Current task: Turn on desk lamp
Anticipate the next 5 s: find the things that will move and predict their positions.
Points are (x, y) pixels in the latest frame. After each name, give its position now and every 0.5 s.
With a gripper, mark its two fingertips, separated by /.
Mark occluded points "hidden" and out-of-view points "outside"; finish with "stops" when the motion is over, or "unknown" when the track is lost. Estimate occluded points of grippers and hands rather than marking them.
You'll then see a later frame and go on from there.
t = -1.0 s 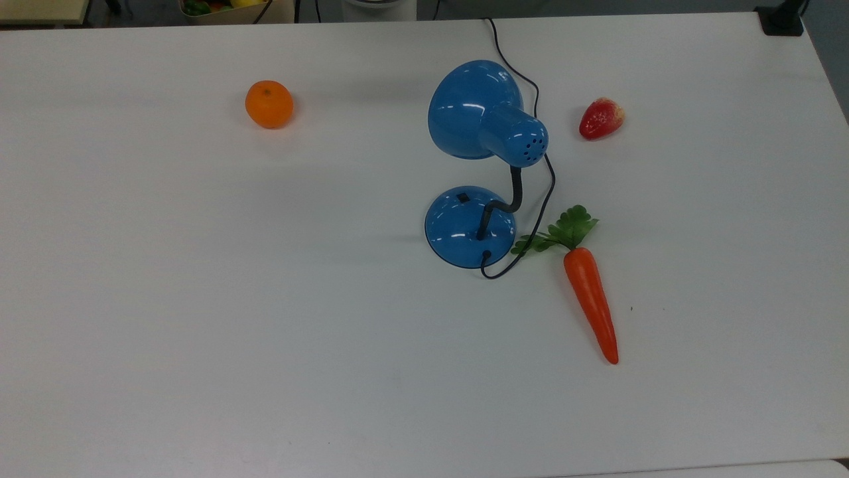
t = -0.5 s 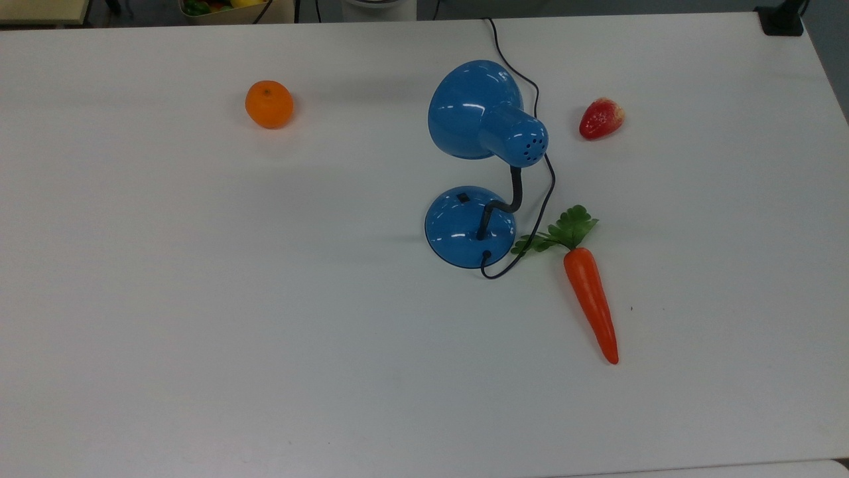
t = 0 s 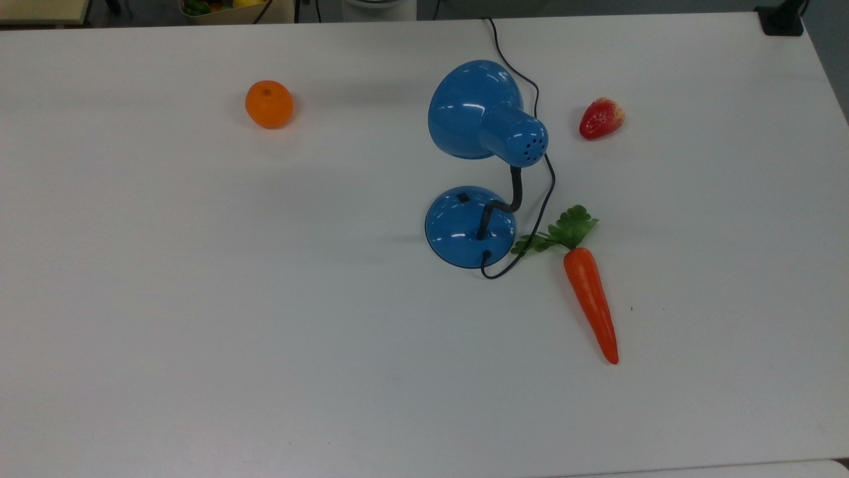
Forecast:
black robot gripper: outside (273, 29)/(302, 28) (340, 37)/(345, 36) (413, 55)/(418, 53) (437, 97)/(442, 96) (443, 150)/(448, 149) (449, 179)/(454, 178) (457, 194)/(462, 192) (460, 200)/(466, 199) stops

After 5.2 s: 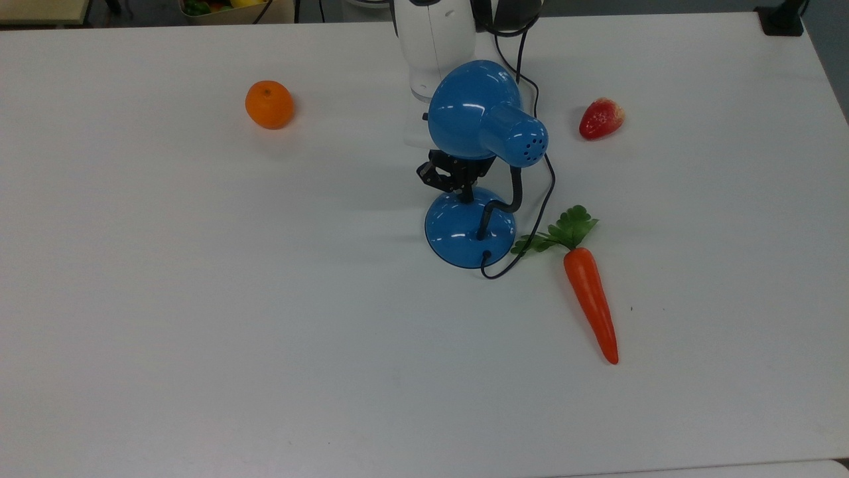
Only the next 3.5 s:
black robot gripper: (466, 202)/(471, 202) (467, 206)/(472, 206) (466, 202)/(471, 201) (461, 183)/(466, 181) (449, 158)/(454, 157) (429, 125)/(436, 123) (383, 74)/(401, 72) (304, 55)/(377, 54)

